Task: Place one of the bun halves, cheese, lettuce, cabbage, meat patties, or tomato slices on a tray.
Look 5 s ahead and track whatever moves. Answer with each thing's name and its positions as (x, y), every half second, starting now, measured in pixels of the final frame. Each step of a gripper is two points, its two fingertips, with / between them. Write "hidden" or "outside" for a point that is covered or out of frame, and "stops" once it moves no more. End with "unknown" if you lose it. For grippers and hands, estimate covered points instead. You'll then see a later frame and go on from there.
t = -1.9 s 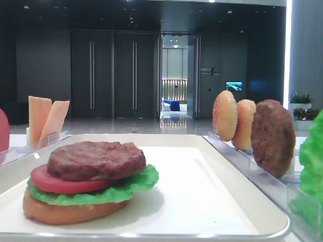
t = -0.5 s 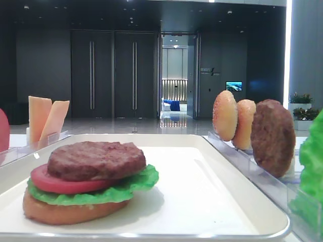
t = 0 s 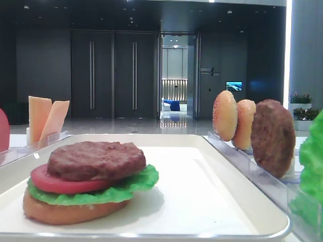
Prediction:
black robot gripper: outside outside outside outside outside outside outside (17, 82)/(43, 80) (30, 93)/(56, 90) (42, 103)/(70, 99) (48, 111)/(76, 107)

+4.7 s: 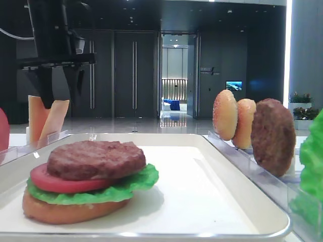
orange cheese slice: (53, 125) (53, 125) (56, 119) (64, 103) (69, 77) (46, 52) hidden hidden hidden (76, 80) (111, 53)
black robot gripper: (48, 108)/(76, 103) (48, 113)/(75, 110) (51, 110)/(74, 108) (62, 92)/(71, 93) (66, 66)/(71, 68) (43, 40)/(49, 41) outside outside outside (69, 61)/(81, 62) (102, 34)/(111, 33)

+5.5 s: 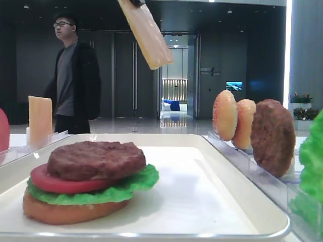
orange cheese slice: (144, 28) (115, 34) (85, 41) (87, 74) (93, 107) (86, 115) (90, 113) (97, 119) (101, 126) (90, 132) (85, 126)
black robot gripper: (133, 9)/(140, 5) (102, 18)/(111, 13) (72, 26)/(82, 21) (73, 58)/(85, 52) (77, 91)/(89, 83) (70, 98)/(83, 90) (73, 97)/(87, 89) (79, 103)/(93, 95) (82, 109)/(96, 101) (69, 116)/(84, 109) (65, 111)/(80, 104)

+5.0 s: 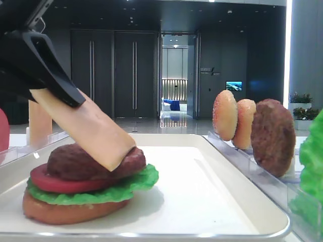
orange cheese slice: (85, 126) (79, 140) (78, 151) stops
black robot gripper: (65, 111)/(80, 104) (48, 120)/(75, 98) (38, 115)/(74, 80) (43, 104)/(81, 66) outside outside outside outside outside outside outside

